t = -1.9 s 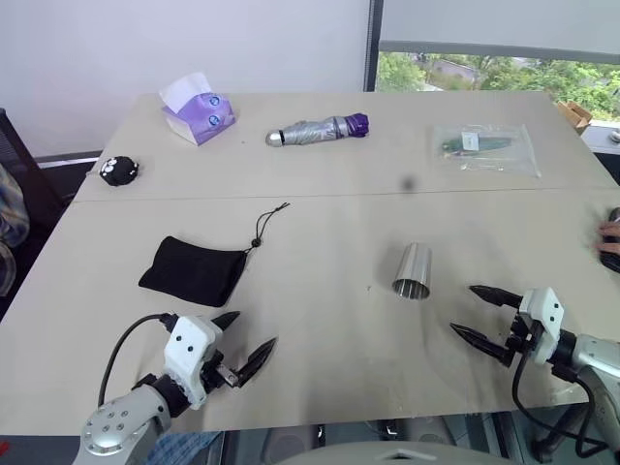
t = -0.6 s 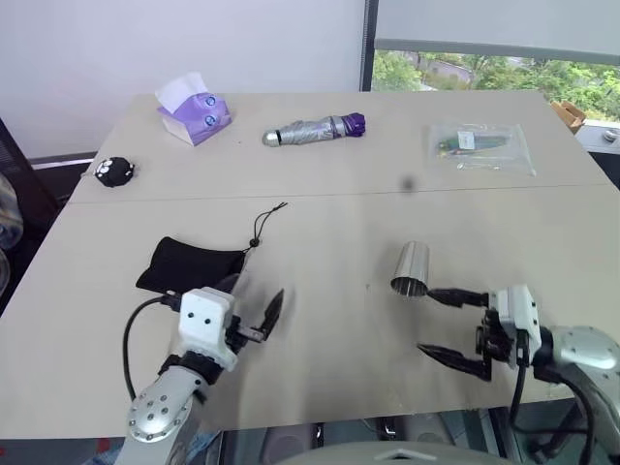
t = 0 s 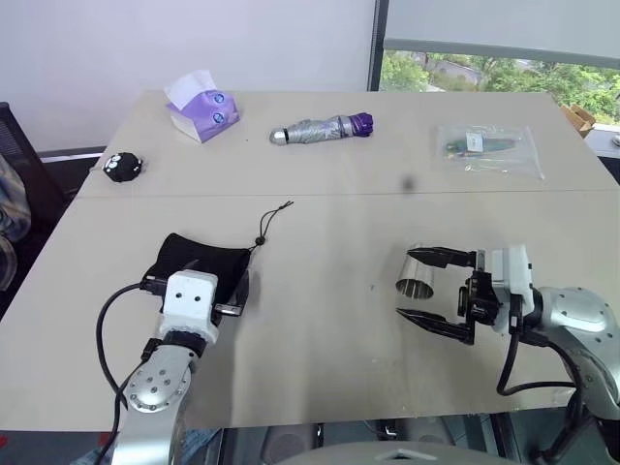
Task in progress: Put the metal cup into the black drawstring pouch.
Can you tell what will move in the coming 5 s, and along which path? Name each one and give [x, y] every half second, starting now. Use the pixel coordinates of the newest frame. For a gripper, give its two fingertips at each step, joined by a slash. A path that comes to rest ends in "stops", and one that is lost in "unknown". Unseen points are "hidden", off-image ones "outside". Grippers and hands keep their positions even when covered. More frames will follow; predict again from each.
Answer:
metal cup: [414, 271] [414, 271] [420, 269] [419, 269] [381, 261] [343, 232] [334, 219] [343, 215] [342, 226] [341, 220] [340, 200]
black drawstring pouch: [199, 268] [196, 264] [197, 259] [214, 247] [283, 207] [304, 201] [283, 175] [301, 199] [306, 204] [305, 194] [305, 184]
left gripper: [198, 260]/[247, 269] [201, 273]/[228, 281] [212, 270]/[220, 272] [225, 254]/[233, 256] [274, 197]/[282, 200] [313, 195]/[320, 199] [321, 197]/[327, 201] [314, 192]/[320, 197] [318, 193]/[323, 198] [327, 199]/[332, 203] [333, 200]/[338, 204]
right gripper: [407, 252]/[395, 309] [407, 253]/[395, 311] [446, 243]/[416, 279] [438, 255]/[414, 284] [387, 242]/[389, 259] [353, 217]/[350, 232] [347, 209]/[341, 225] [358, 212]/[350, 224] [358, 219]/[351, 231] [356, 215]/[349, 226] [353, 198]/[346, 209]

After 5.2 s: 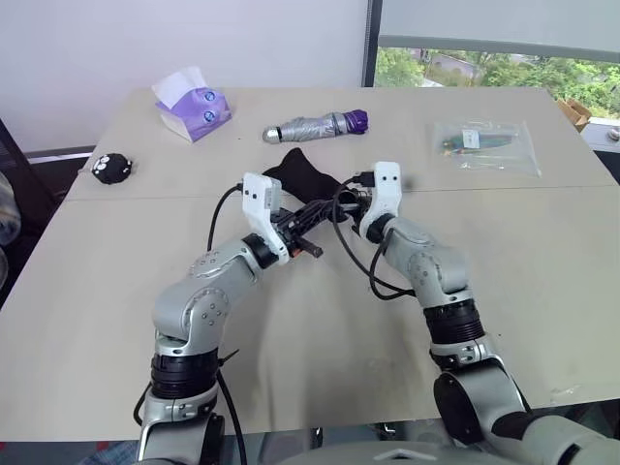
metal cup: [338, 194] [344, 189] [326, 185] [315, 179] [321, 179] [339, 178] [341, 190] [343, 200] [345, 202] [345, 201] [350, 195]
black drawstring pouch: [306, 181] [319, 176] [308, 181] [298, 172] [300, 167] [316, 168] [326, 184] [334, 198] [336, 199] [338, 198] [355, 195]
left gripper: [335, 200]/[339, 203] [338, 195]/[342, 200] [336, 190]/[340, 195] [330, 183]/[335, 188] [336, 181]/[340, 186] [345, 189]/[349, 193] [336, 181]/[340, 185] [328, 174]/[333, 179] [328, 174]/[333, 179] [327, 174]/[333, 178] [331, 166]/[344, 174]
right gripper: [351, 190]/[344, 201] [358, 186]/[350, 197] [335, 184]/[329, 194] [324, 180]/[319, 190] [333, 180]/[327, 191] [356, 176]/[350, 187] [366, 180]/[348, 191] [374, 190]/[348, 203] [377, 218]/[357, 236] [383, 188]/[379, 193] [410, 100]/[405, 104]

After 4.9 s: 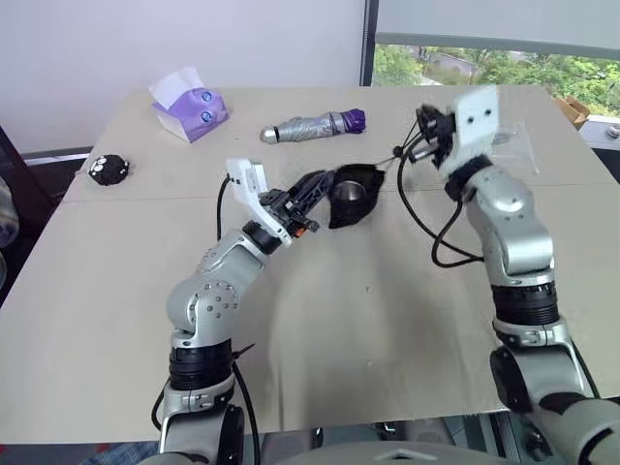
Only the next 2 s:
black drawstring pouch: [351, 195] [365, 195] [362, 203] [380, 217] [398, 231]
left gripper: [326, 171]/[335, 173] [347, 151]/[369, 173] [351, 146]/[368, 162] [345, 167]/[364, 182] [340, 188]/[361, 202]
right gripper: [421, 107]/[417, 110] [368, 84]/[363, 88] [353, 95]/[345, 100] [392, 93]/[376, 102] [432, 91]/[406, 105]

